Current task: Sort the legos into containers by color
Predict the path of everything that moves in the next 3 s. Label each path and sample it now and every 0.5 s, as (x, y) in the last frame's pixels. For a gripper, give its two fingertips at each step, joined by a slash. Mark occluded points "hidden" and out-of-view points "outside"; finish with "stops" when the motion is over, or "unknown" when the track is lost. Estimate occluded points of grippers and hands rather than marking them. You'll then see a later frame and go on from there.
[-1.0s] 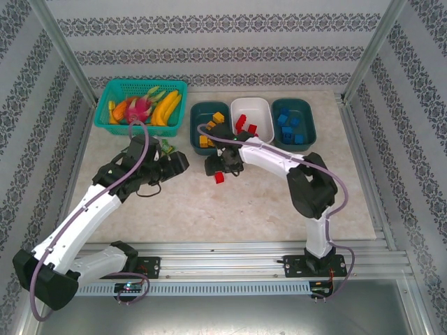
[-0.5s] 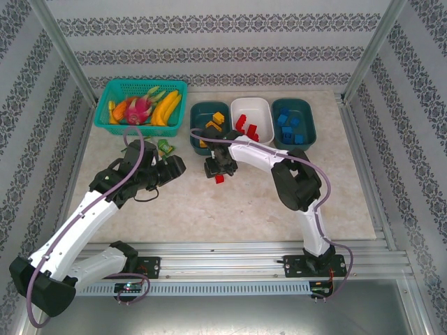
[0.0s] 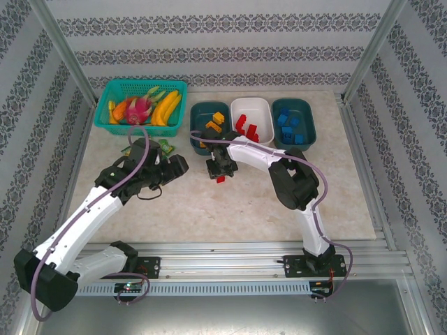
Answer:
red lego brick: (220, 177) (240, 139) (251, 123) (256, 119) stops
robot's left gripper: (168, 176)/(185, 167) (190, 152)/(206, 143) (218, 130)/(233, 120) (223, 123)/(238, 114) (190, 138)/(210, 126) (119, 173)/(147, 168) (119, 174)/(144, 170)
robot's right gripper: (216, 176)/(223, 174) (235, 138)/(243, 138) (254, 112)/(261, 113) (252, 116)/(263, 119) (249, 111)/(272, 114) (299, 165)/(326, 171) (297, 158)/(321, 161)

